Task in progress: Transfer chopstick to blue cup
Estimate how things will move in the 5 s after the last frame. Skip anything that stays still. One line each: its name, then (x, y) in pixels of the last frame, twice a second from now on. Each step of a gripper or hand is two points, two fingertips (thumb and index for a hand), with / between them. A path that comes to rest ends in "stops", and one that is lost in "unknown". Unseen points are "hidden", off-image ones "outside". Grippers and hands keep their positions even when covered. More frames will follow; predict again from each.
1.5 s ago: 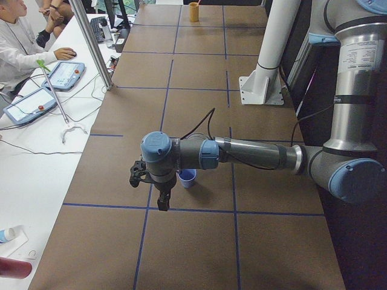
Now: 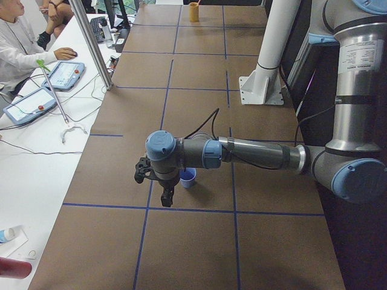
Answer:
blue cup: (187, 177) (187, 177) (187, 177) (187, 177) (187, 177) (187, 152) (186, 121) (186, 90) (188, 81) (190, 83) (191, 83)
hand on the left: (72, 52)/(77, 54) (44, 38)/(49, 36) (16, 25)/(21, 18) (2, 22)/(3, 18) outside outside outside outside outside outside outside
hand on the right: outside outside outside (28, 57)/(30, 61) (11, 54)/(14, 58) outside outside outside outside outside outside
robot's left gripper: (171, 203)/(175, 181) (175, 194)/(180, 174) (179, 197)/(182, 178) (180, 195)/(184, 177) (181, 190)/(183, 179) (180, 146)/(180, 145) (185, 93)/(185, 92) (187, 83)/(186, 83) (189, 82)/(189, 81) (192, 83)/(192, 82) (190, 77)/(189, 69)

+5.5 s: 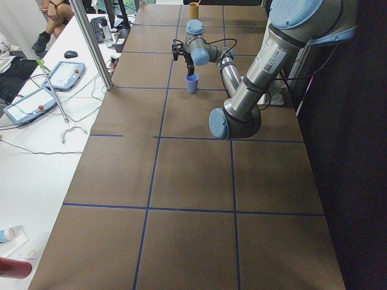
pink chopstick: (197, 5) (197, 5) (197, 5) (196, 5) (195, 4) hidden hidden hidden hidden hidden (190, 19)
robot's left gripper: (190, 76)/(187, 63) (189, 77)/(187, 65) (190, 78)/(187, 65) (189, 78)/(187, 66) (189, 78)/(187, 66) (189, 78)/(187, 65) (190, 77)/(187, 65) (190, 76)/(187, 64) (184, 80)/(181, 66) (177, 84)/(174, 70) (175, 88)/(173, 74)
robot's right gripper: (198, 2)/outside (203, 3)/outside (205, 3)/outside (205, 3)/(204, 0) outside outside outside outside outside (189, 5)/(189, 5) (196, 25)/(197, 25)

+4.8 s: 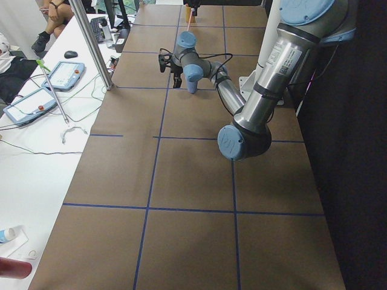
pink chopstick: (190, 19) hidden hidden hidden hidden hidden hidden (194, 72) stops
robot's left gripper: (175, 87)/(173, 74) (175, 88)/(173, 75) (175, 89)/(173, 75) (175, 89)/(173, 75) (175, 88)/(173, 74) (176, 97)/(175, 84) (178, 122)/(178, 107) (168, 160)/(174, 143) (162, 205)/(170, 185) (165, 215)/(169, 192) (173, 209)/(176, 186)
robot's right gripper: (194, 16)/(195, 16) (197, 36)/(198, 35) (197, 49)/(198, 49) (196, 61)/(196, 61) (195, 62)/(198, 61) (186, 36)/(195, 35) (187, 20)/(192, 19) (189, 9)/(190, 6) outside stops

